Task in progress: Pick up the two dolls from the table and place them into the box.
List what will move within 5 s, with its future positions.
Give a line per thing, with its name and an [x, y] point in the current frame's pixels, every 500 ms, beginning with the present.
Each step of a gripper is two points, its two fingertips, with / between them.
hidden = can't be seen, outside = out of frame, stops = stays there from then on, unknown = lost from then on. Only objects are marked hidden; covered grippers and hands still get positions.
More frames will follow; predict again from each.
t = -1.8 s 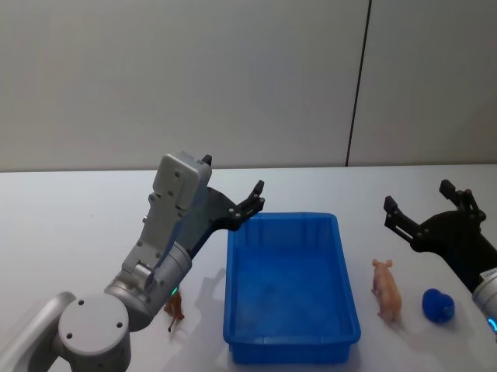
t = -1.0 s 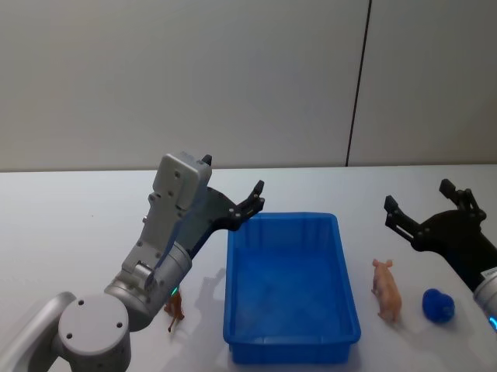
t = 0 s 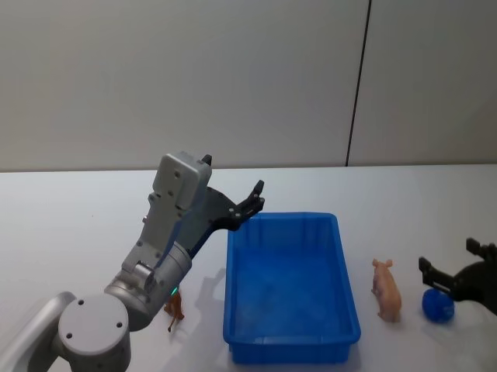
blue toy duck: [438, 305] [438, 305] [438, 305] [435, 306] [432, 304] [427, 282] [414, 234] [373, 223] [331, 234] [308, 269] [302, 287]
robot's right gripper: [421, 263]/[466, 245] [428, 299]/[469, 277] [429, 318]/[469, 297] [421, 317]/[452, 300] [427, 310]/[441, 303] [431, 291]/[441, 286] [420, 237]/[427, 233] [376, 216]/[379, 213] [335, 235]/[338, 232] [304, 250]/[318, 238] [312, 251]/[342, 227]

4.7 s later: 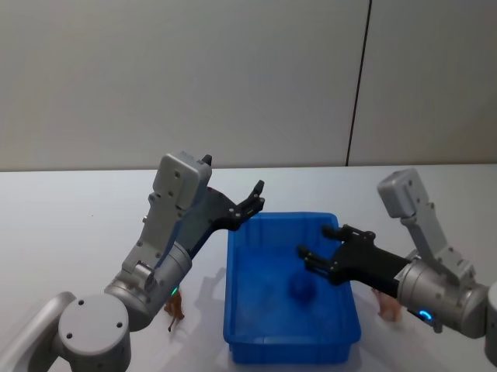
pink toy pig: [386, 291] [386, 291] [386, 291] [386, 291] [386, 291] [385, 290] [383, 287] [383, 278] [367, 256] [346, 230] [320, 250]
robot's right gripper: [302, 251]/[322, 234] [323, 250]/[359, 224] [359, 257]/[397, 234] [377, 278]/[414, 256] [379, 300]/[416, 279] [373, 301]/[409, 281] [372, 295]/[392, 284] [379, 287]/[391, 280] [381, 252]/[394, 245] [352, 218]/[365, 210] [320, 230]/[334, 220]

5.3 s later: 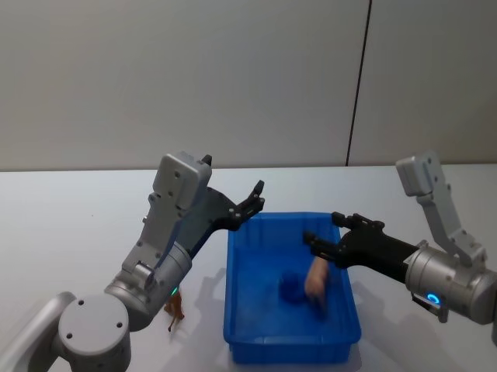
brown toy lion: [169, 285] [169, 285] [169, 285] [169, 285] [169, 285] [169, 285] [169, 285] [169, 283] [169, 280] [173, 271] [196, 237]
robot's left gripper: [208, 157]/[258, 182] [208, 156]/[258, 182] [208, 157]/[258, 182] [184, 173]/[235, 194] [151, 220]/[203, 236] [142, 258]/[192, 273] [145, 270]/[193, 285] [145, 276]/[191, 290] [151, 284]/[179, 293] [156, 283]/[170, 288] [158, 247]/[173, 252]
robot's right gripper: [308, 237]/[333, 221] [328, 233]/[364, 212] [363, 236]/[400, 215] [375, 237]/[412, 216] [378, 237]/[416, 216] stops

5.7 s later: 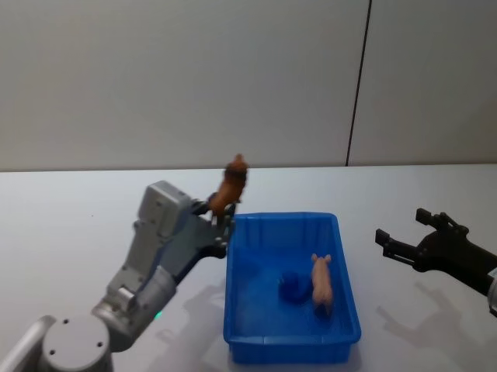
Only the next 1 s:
blue toy duck: [294, 287] [289, 306] [284, 321]
brown toy lion: [229, 189] [250, 236] [267, 273]
robot's left gripper: [217, 196]/[231, 204] [262, 195]/[282, 209] [254, 178]/[294, 206]

